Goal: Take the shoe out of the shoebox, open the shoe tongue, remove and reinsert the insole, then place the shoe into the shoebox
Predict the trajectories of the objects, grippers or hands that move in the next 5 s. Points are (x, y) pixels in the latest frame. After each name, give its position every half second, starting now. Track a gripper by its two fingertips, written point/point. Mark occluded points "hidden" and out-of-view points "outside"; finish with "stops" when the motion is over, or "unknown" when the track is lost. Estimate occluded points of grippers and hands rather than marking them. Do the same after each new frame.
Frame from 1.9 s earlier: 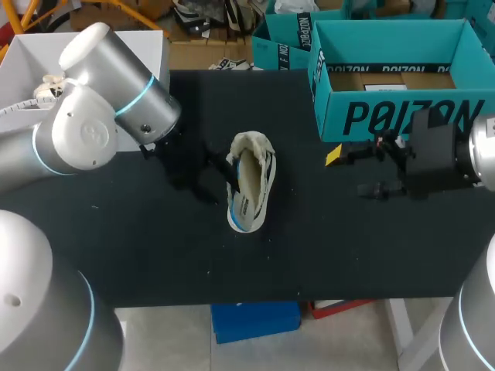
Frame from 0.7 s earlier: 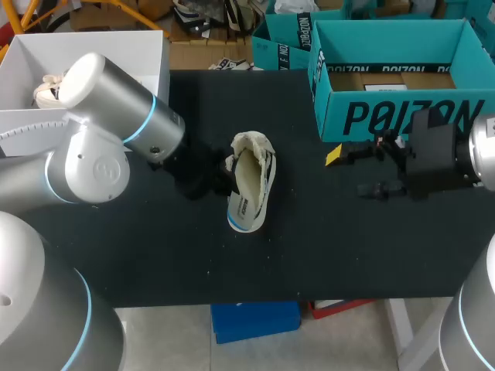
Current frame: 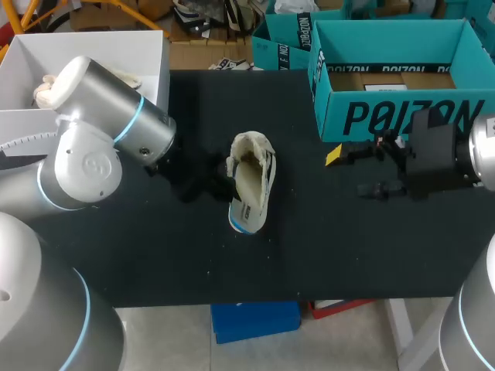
white insole with blue edge: (248, 194) (247, 193) (247, 186) (247, 184) (247, 183) (248, 184) (248, 181) (248, 179) (251, 176) (251, 179) (251, 181)
robot's left gripper: (241, 199)/(240, 200) (239, 197)/(238, 198) (240, 189)/(239, 190) (241, 184)/(240, 185) (250, 182)/(239, 192) (245, 193)/(238, 198) (243, 195)/(241, 196) (244, 187)/(242, 188) (248, 183)/(246, 184) (258, 178)/(240, 190) (243, 189)/(239, 191)

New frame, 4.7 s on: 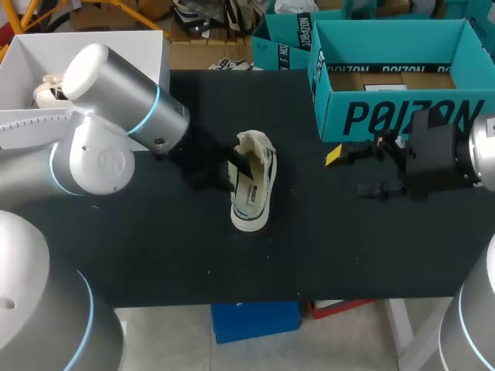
robot's left gripper: (254, 178)/(236, 189) (236, 195)/(236, 195) (244, 196)/(244, 196) (245, 201)/(245, 201) (247, 206)/(247, 206) (253, 192)/(253, 192) (234, 162)/(234, 162) (215, 143)/(215, 143) (226, 137)/(226, 137) (239, 146)/(239, 146) (234, 153)/(234, 153)

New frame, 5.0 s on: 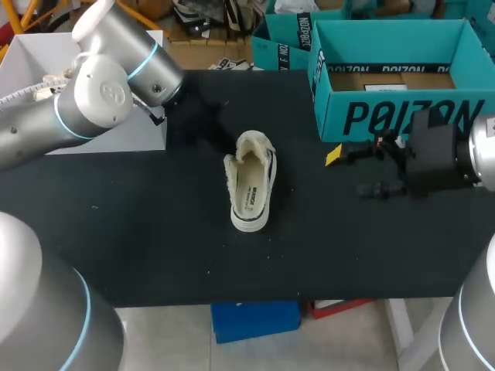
robot's left gripper: (234, 153)/(234, 153) (228, 135)/(228, 135) (248, 139)/(248, 139) (244, 154)/(244, 154) (248, 161)/(248, 161) (237, 145)/(231, 148) (220, 133)/(190, 153) (219, 132)/(184, 153) (211, 109)/(186, 136) (184, 105)/(172, 134) (153, 110)/(146, 140)

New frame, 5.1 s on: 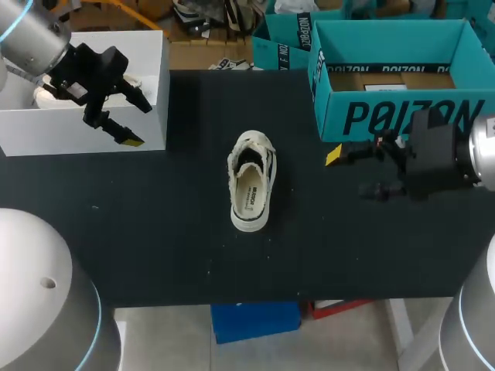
robot's right gripper: (328, 162)/(353, 189) (328, 162)/(353, 189) (328, 162)/(353, 189) (327, 169)/(353, 195) (320, 153)/(354, 170) (304, 118)/(342, 133) (302, 126)/(342, 135) (273, 129)/(314, 134) (259, 149)/(300, 149) (256, 158)/(295, 158) (262, 170)/(279, 170)

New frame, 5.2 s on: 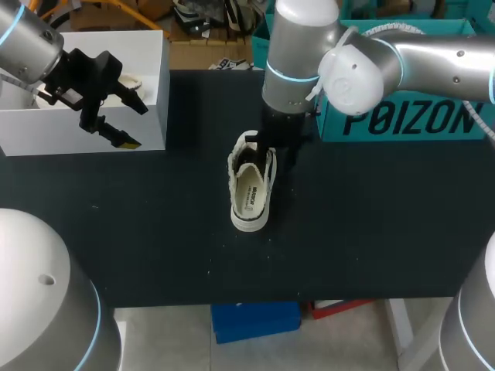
black and cream canvas sneaker: (252, 181) (252, 181) (240, 179) (253, 146) (277, 109) (291, 90) (306, 85) (333, 78) (361, 71) (382, 66) (393, 63)
white insole with blue edge: (251, 182) (251, 182) (242, 182) (254, 150) hidden hidden hidden hidden hidden hidden hidden
robot's right gripper: (263, 173)/(280, 173) (257, 184)/(275, 184) (257, 180)/(258, 180) (271, 151)/(273, 151) (295, 103)/(296, 102) (304, 85)/(305, 85) (324, 81)/(325, 80) (372, 62)/(372, 61) (381, 60)/(381, 59) (397, 56)/(397, 55) (413, 48)/(413, 47)

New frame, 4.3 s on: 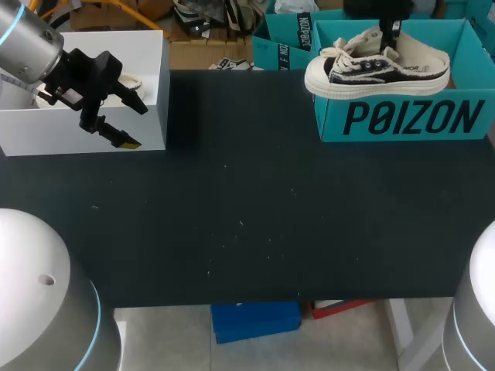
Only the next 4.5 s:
black and cream canvas sneaker: (377, 67) (388, 64) (400, 61) (407, 61) (403, 73) (401, 83) (397, 95) (394, 101) stops
robot's right gripper: (386, 58)/(386, 57) (408, 51)/(408, 50) (417, 44)/(417, 43) (410, 54)/(410, 54) (407, 70)/(407, 69) (402, 84)/(402, 83) (397, 94)/(397, 93) (395, 101)/(395, 89) (405, 87)/(407, 66) (399, 59)/(401, 35)

